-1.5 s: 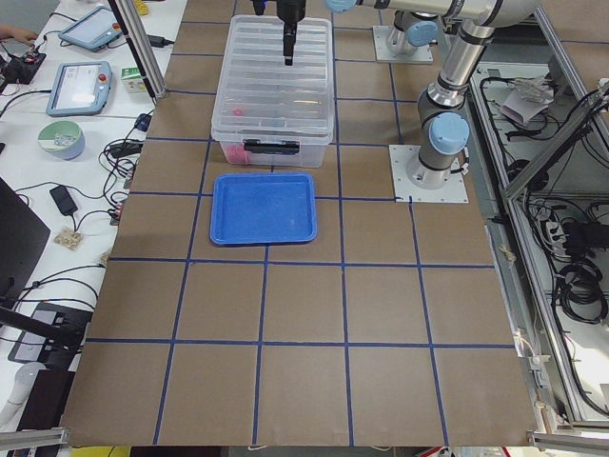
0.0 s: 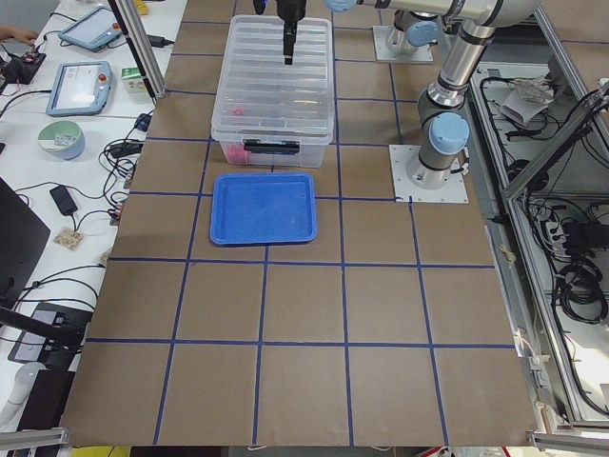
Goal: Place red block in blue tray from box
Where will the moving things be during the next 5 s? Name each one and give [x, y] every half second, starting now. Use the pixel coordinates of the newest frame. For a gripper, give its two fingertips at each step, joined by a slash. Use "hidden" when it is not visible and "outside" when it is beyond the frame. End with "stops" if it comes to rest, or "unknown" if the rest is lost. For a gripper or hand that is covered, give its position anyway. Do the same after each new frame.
clear plastic box lid: [276, 73] [276, 73] [276, 72] [276, 64] [277, 51] [278, 38] [279, 32] stops
robot's left gripper: [288, 65]/[291, 47] [289, 65]/[291, 47] [289, 65]/[291, 47] [289, 65]/[291, 47] [288, 65]/[291, 47] [288, 65]/[291, 47] [288, 65]/[291, 47] [288, 65]/[291, 47] [289, 66]/[291, 47] [285, 84]/[283, 65] [289, 111]/[281, 94]
robot's right gripper: outside [284, 11]/outside [275, 25]/[276, 12] [279, 25]/[279, 10] [280, 13]/outside [280, 4]/outside [280, 0]/outside outside outside outside outside

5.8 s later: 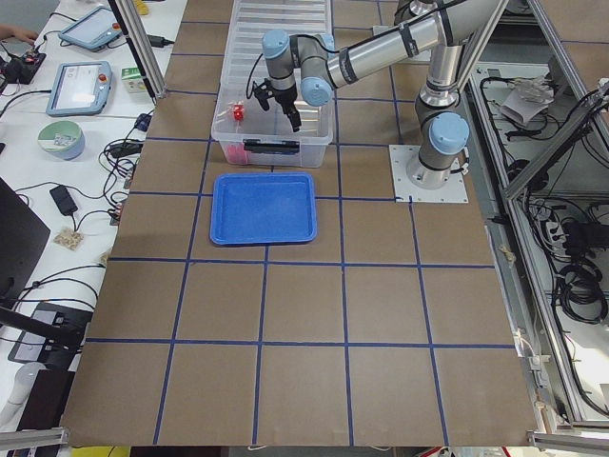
red block: hidden hidden hidden hidden hidden hidden [273, 105] [262, 134] [261, 163] [262, 193] [263, 211]
robot's left gripper: [296, 129]/[287, 113] [300, 139]/[291, 123] [302, 145]/[293, 129] [303, 151]/[294, 136] [296, 148]/[293, 140] [286, 132]/[283, 126] [277, 103]/[277, 96] [264, 139]/[265, 131] [261, 190]/[262, 181] [265, 216]/[265, 207] [262, 207]/[263, 188]
robot's right gripper: outside outside outside outside outside outside outside outside outside outside [292, 0]/outside

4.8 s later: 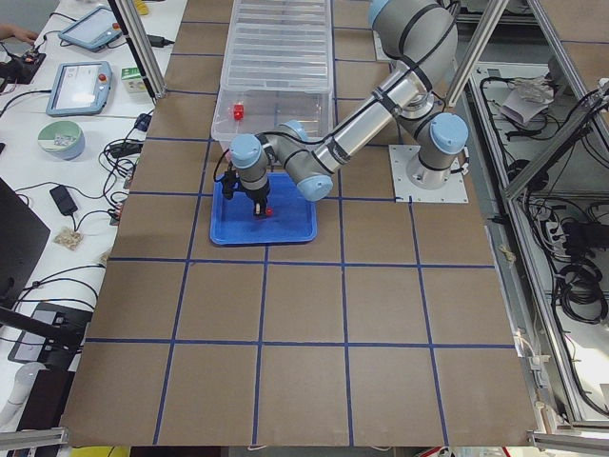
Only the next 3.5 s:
clear plastic box lid: [281, 33] [279, 54] [277, 67] [276, 73] stops
robot's left gripper: [264, 214]/[265, 203] [256, 174]/[258, 150] [263, 100]/[265, 79] [278, 69]/[282, 50] [285, 70]/[289, 51] stops
robot's right gripper: outside [289, 9]/outside [285, 21]/[284, 9] [282, 18]/[281, 6] outside outside stops

